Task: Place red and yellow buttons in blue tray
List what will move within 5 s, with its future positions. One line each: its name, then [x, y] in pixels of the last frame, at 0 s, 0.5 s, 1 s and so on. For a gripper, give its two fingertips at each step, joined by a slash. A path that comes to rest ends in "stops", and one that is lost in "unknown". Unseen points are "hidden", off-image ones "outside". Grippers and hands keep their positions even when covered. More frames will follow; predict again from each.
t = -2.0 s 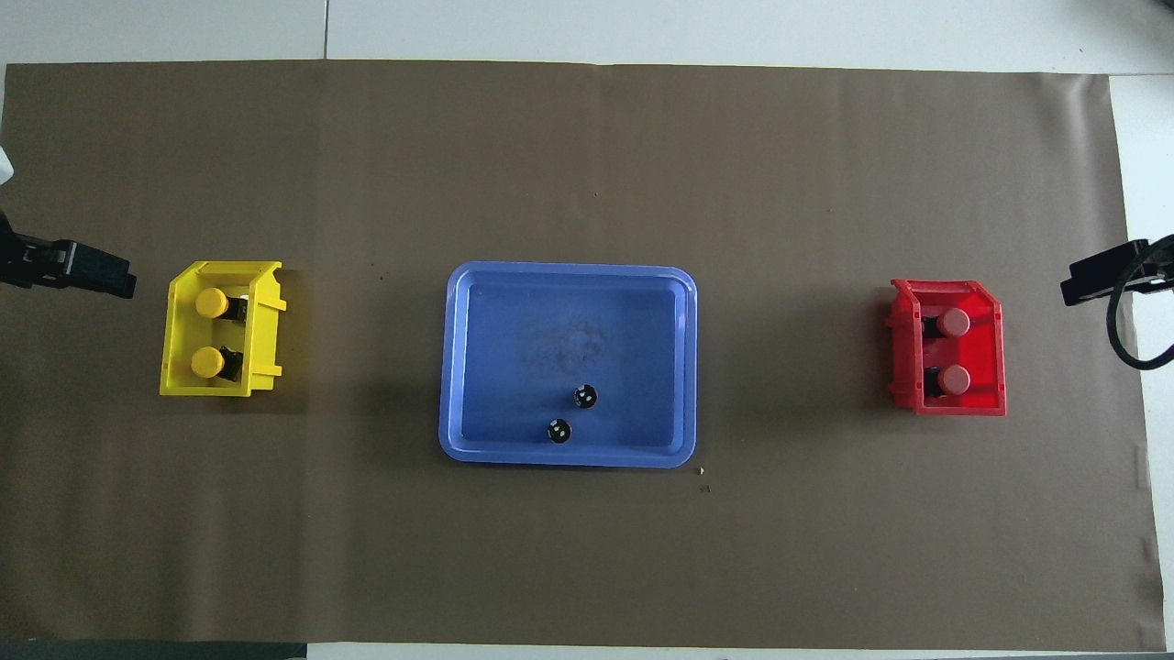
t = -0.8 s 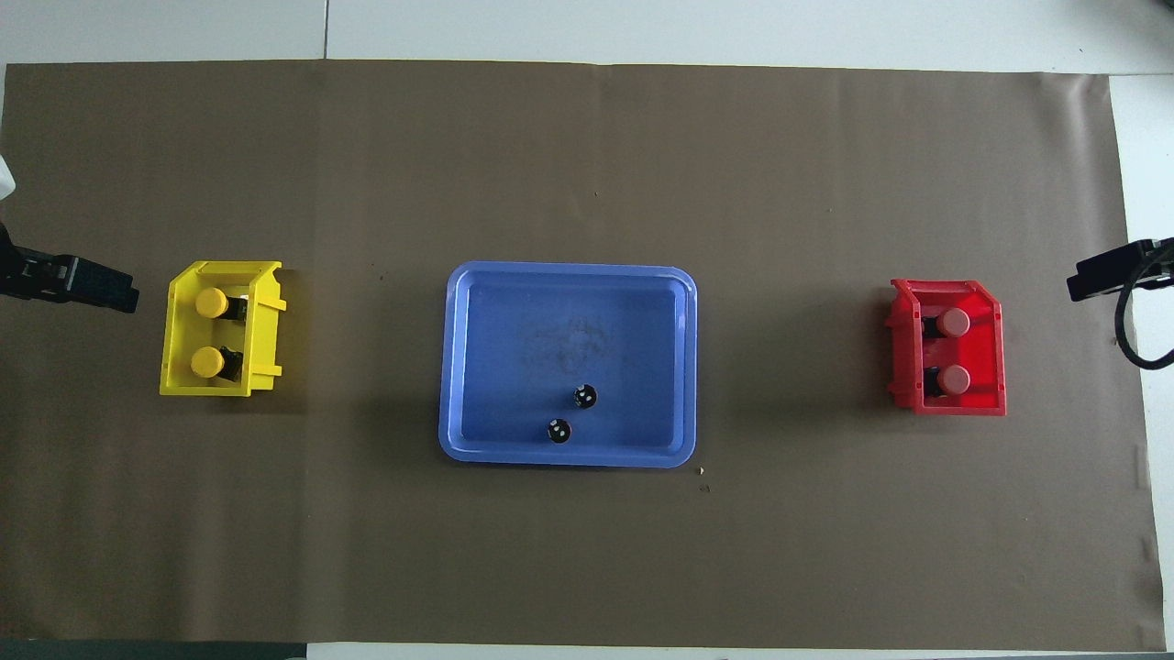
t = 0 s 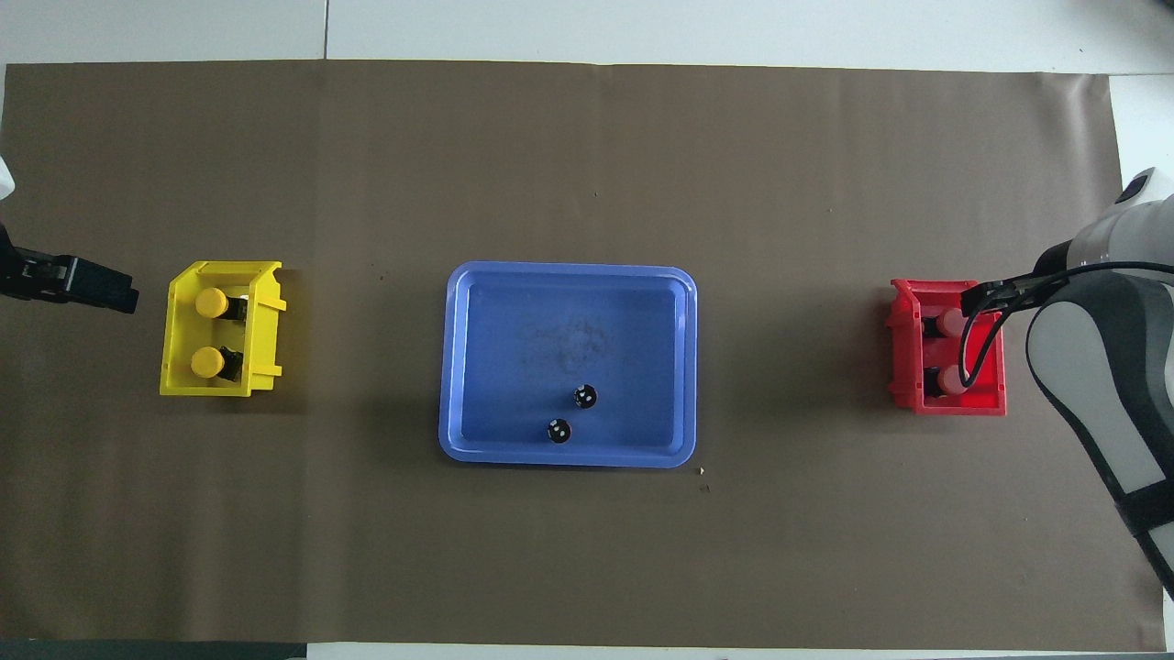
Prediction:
red button: [947, 325] [947, 325] [947, 325] [952, 319] [961, 306] [734, 281] hidden hidden [589, 326] stops
yellow button: [220, 304] [220, 304] [220, 304] [220, 304] [220, 304] [220, 304] [220, 304] [214, 290] [378, 276] hidden [534, 339]
robot's left gripper: [123, 299]/[26, 288] [123, 299]/[26, 288] [123, 299]/[26, 288] [122, 299]/[25, 289] [102, 286]/[11, 285] [194, 294]/[139, 295] [227, 296]/[174, 298] [210, 278]/[179, 280] [373, 249]/[341, 256] [538, 323]/[509, 331] [548, 322]/[504, 334]
robot's right gripper: [1020, 299]/[969, 306] [990, 306]/[946, 312] [981, 314]/[938, 320] [966, 324]/[935, 328] [1009, 298]/[975, 305] [775, 274]/[739, 275] [620, 323]/[589, 320] [625, 326]/[577, 319] [850, 300]/[768, 300] [1027, 365]/[957, 375] [992, 355]/[940, 363]

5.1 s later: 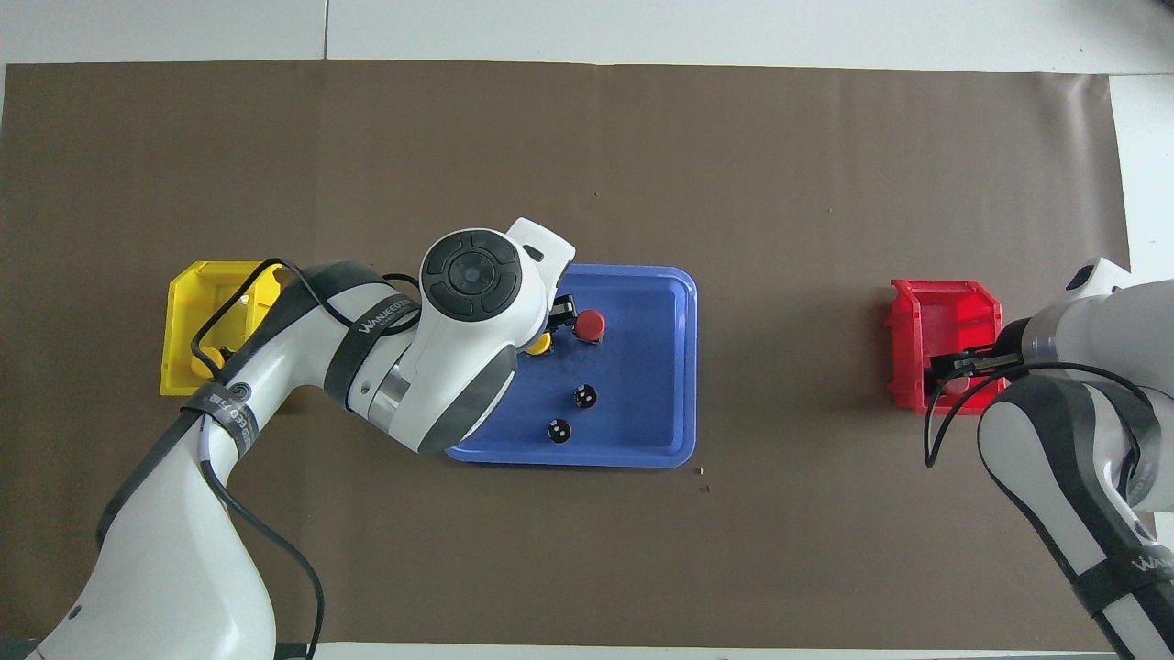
red button: [947, 379] [947, 379] [947, 379] [962, 341] [880, 302] hidden hidden [657, 319] stops
yellow button: [216, 363] [216, 363] [216, 363] [216, 363] [216, 363] [215, 353] [266, 333] [408, 326] [474, 334] stops
robot's left gripper: [546, 321]/[493, 334] [297, 265]/[217, 268] [185, 251]/[108, 255] [209, 311]/[159, 314] [219, 338]/[175, 340] [222, 355]/[190, 357] [190, 281]/[158, 283] [407, 290]/[375, 295] [495, 332]/[465, 337] [479, 293]/[405, 306] [288, 232]/[204, 250]
robot's right gripper: [990, 356]/[939, 364] [981, 365]/[933, 373] [962, 370]/[934, 375] [1012, 331]/[981, 340] [749, 301]/[716, 302] [685, 305]/[655, 304] [678, 311]/[645, 310] [772, 266]/[694, 257] [1139, 284]/[1034, 278] outside/[1096, 292] outside/[1085, 298]

